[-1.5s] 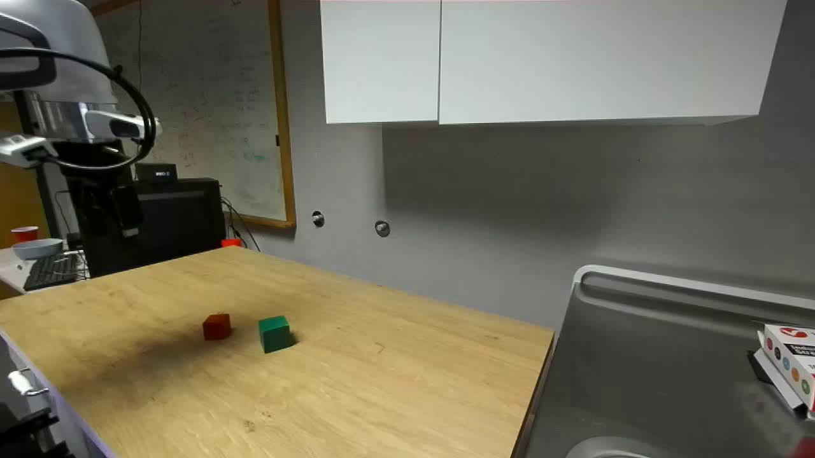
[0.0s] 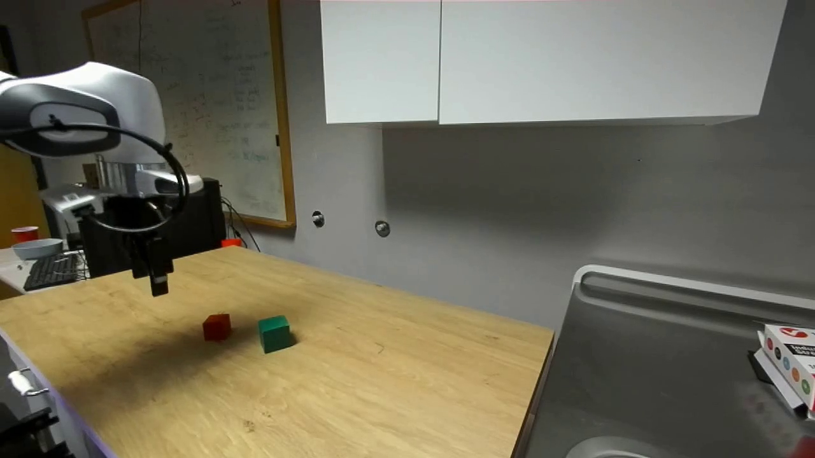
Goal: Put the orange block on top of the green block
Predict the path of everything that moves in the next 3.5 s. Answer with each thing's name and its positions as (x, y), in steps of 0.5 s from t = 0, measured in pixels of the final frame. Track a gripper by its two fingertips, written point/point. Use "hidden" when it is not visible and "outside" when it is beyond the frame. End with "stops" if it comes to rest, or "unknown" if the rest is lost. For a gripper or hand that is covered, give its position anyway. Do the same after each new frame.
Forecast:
orange block: (216, 327) (216, 327) (216, 327) (220, 322) (241, 308) (263, 297) (268, 304) (273, 311)
gripper: (160, 295)/(141, 278) (176, 333)/(172, 309) (209, 328)/(206, 306) (220, 333)/(220, 321) (242, 313)/(241, 304) (270, 305)/(270, 296) (281, 317)/(283, 307) (280, 326)/(282, 315)

